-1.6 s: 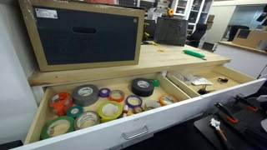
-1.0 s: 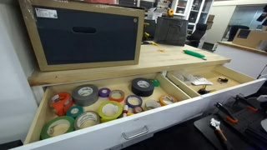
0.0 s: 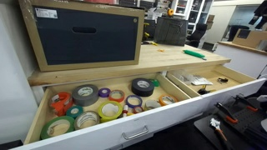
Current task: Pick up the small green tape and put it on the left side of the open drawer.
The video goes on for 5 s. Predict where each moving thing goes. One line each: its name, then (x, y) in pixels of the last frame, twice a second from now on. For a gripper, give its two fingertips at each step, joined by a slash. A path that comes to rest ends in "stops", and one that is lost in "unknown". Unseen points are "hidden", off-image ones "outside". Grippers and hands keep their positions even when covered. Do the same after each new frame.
gripper: (256, 29)/(250, 25) (239, 34)/(232, 32) (229, 40)/(221, 39) (225, 43)/(217, 43) (222, 45)/(214, 45) (214, 49)/(206, 49) (209, 53)/(201, 53) (208, 54)/(200, 54) (204, 55)/(196, 56) (201, 55)/(194, 56) (205, 55)/(198, 55)

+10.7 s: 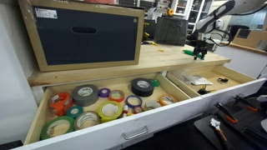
small blue-green tape: (202, 59) (200, 59) (196, 59) (193, 58) (189, 59) (183, 61) (181, 62) (180, 62) (175, 64) (160, 68) (156, 74)
gripper: (202, 59)/(196, 60) (200, 59)/(197, 59) (196, 59)/(196, 59) (193, 57)/(193, 57) (188, 59)/(188, 59) (183, 61)/(183, 61) (180, 62)/(180, 62) (180, 63)/(180, 63) (178, 64)/(178, 64) (159, 68)/(159, 68) (156, 74)/(157, 75)

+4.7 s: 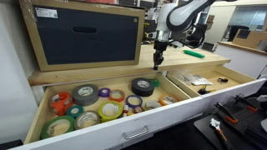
small blue-green tape: (155, 69) (156, 77) (156, 87) (149, 89) (151, 92) (153, 96) (154, 99) hidden hidden hidden hidden
gripper: (155, 69)/(155, 70) (157, 77)/(158, 77) (157, 87)/(157, 87) (150, 89)/(151, 90) (148, 95)/(149, 95) (153, 98)/(154, 98) (154, 100)/(154, 100) (148, 96)/(155, 99) (144, 86)/(156, 91) (151, 72)/(163, 76) (157, 55)/(166, 59)

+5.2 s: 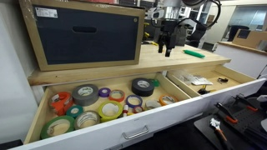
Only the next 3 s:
gripper: (160, 53)/(167, 57) (169, 53)/(170, 57) (182, 51)/(178, 54) (191, 48)/(183, 50) (187, 36)/(178, 37) (189, 27)/(180, 27) (195, 19)/(185, 19)

